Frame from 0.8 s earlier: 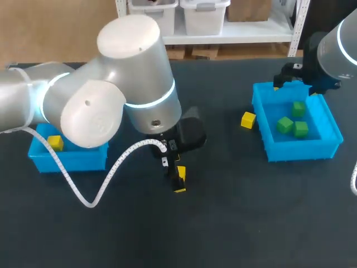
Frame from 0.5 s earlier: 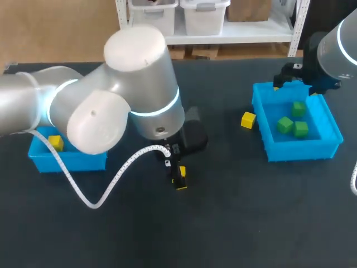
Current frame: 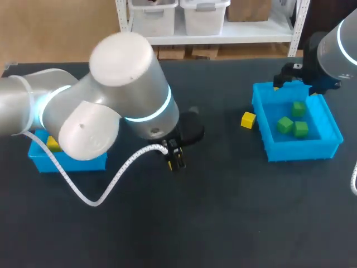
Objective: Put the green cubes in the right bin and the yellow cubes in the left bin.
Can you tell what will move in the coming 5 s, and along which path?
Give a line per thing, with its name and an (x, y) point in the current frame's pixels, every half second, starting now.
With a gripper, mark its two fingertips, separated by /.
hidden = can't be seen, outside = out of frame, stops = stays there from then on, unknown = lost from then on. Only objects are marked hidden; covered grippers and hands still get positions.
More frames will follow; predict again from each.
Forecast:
yellow cube: (175, 162) (142, 111) (76, 102) (70, 141) (71, 142) (71, 142) (71, 142) (71, 142) hidden hidden hidden
robot's left gripper: (178, 155)/(180, 165) (144, 104)/(151, 112) (75, 95)/(85, 101) (61, 99)/(81, 111) (110, 79)/(128, 102) (163, 86)/(173, 110) (195, 92)/(208, 116) (209, 99)/(223, 122) (221, 99)/(234, 122) (227, 101)/(240, 124) (235, 104)/(248, 128)

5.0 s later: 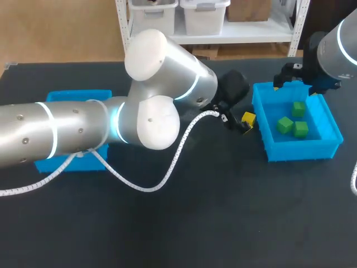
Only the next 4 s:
yellow cube: (248, 120) (248, 120) (248, 120) (248, 119) (241, 110) (234, 100) (217, 87) (164, 76) (113, 79)
robot's left gripper: (235, 104)/(248, 128) (237, 104)/(247, 129) (239, 105)/(249, 129) (240, 103)/(249, 128) (241, 109)/(247, 123) (238, 105)/(242, 113) (212, 86)/(217, 93) (158, 76)/(166, 82) (106, 80)/(116, 84)

